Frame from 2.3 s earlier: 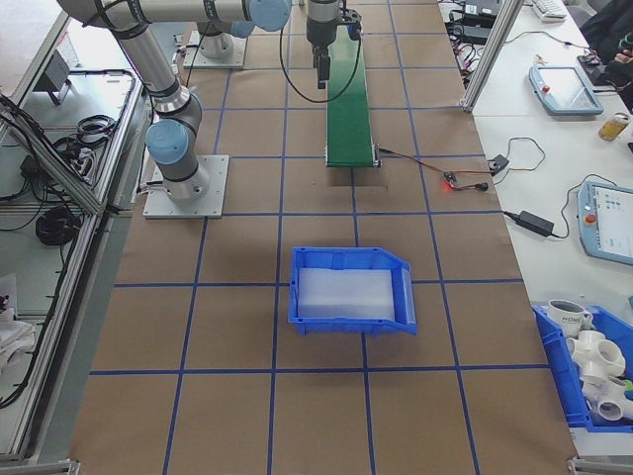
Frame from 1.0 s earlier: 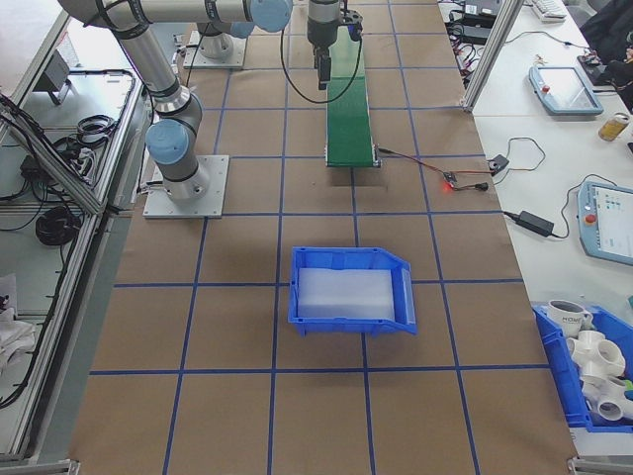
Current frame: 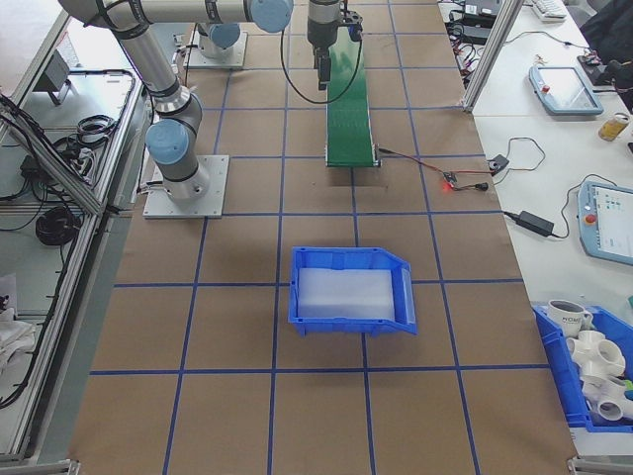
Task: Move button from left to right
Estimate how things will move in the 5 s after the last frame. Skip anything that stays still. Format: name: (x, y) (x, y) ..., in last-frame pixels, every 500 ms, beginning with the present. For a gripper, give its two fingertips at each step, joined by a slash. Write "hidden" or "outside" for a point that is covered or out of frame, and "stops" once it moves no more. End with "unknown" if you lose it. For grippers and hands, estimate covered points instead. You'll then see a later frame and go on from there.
robot gripper: (322, 90)/(322, 84) (322, 90)/(322, 84) (322, 90)/(322, 84) (322, 90)/(322, 84) (322, 90)/(322, 84) (322, 90)/(322, 84) (323, 90)/(323, 84) (323, 90)/(323, 84) (325, 92)/(325, 86) (337, 102)/(337, 96) (350, 118)/(350, 112)

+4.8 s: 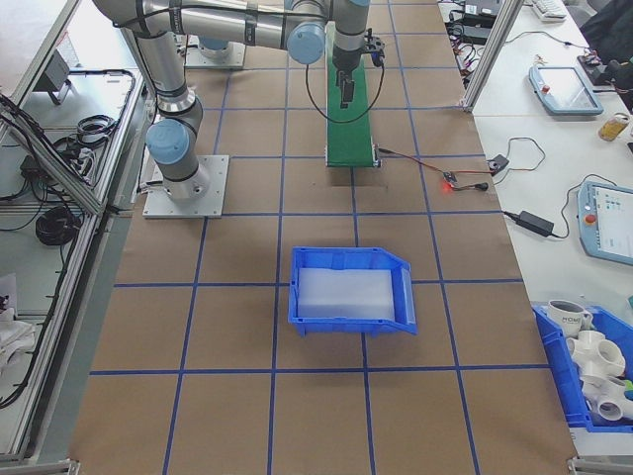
green-capped white button: hidden hidden hidden hidden hidden hidden (347, 109) (350, 116) (354, 123) (357, 140) (358, 177)
robot gripper: (344, 108)/(344, 102) (359, 132)/(359, 125) (360, 135)/(360, 129) (358, 133)/(358, 126) (356, 129)/(356, 122) (353, 123)/(354, 116) (351, 119)/(352, 112) (354, 126)/(355, 118) (357, 132)/(358, 125) (360, 148)/(359, 141) (361, 183)/(357, 176)

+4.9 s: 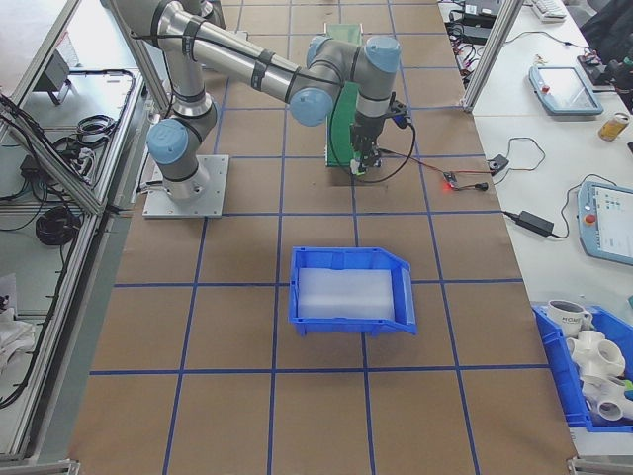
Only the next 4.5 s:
green-capped white button: (358, 166) (356, 231) (354, 280) (353, 291) (353, 299) stops
robot gripper: (361, 172)/(358, 165) (360, 236)/(353, 229) (360, 285)/(349, 279) (360, 294)/(347, 291) (359, 286)/(345, 284) (356, 244)/(344, 238) (353, 201)/(343, 192) (352, 159)/(345, 151) (350, 117)/(347, 110) (349, 81)/(348, 75)

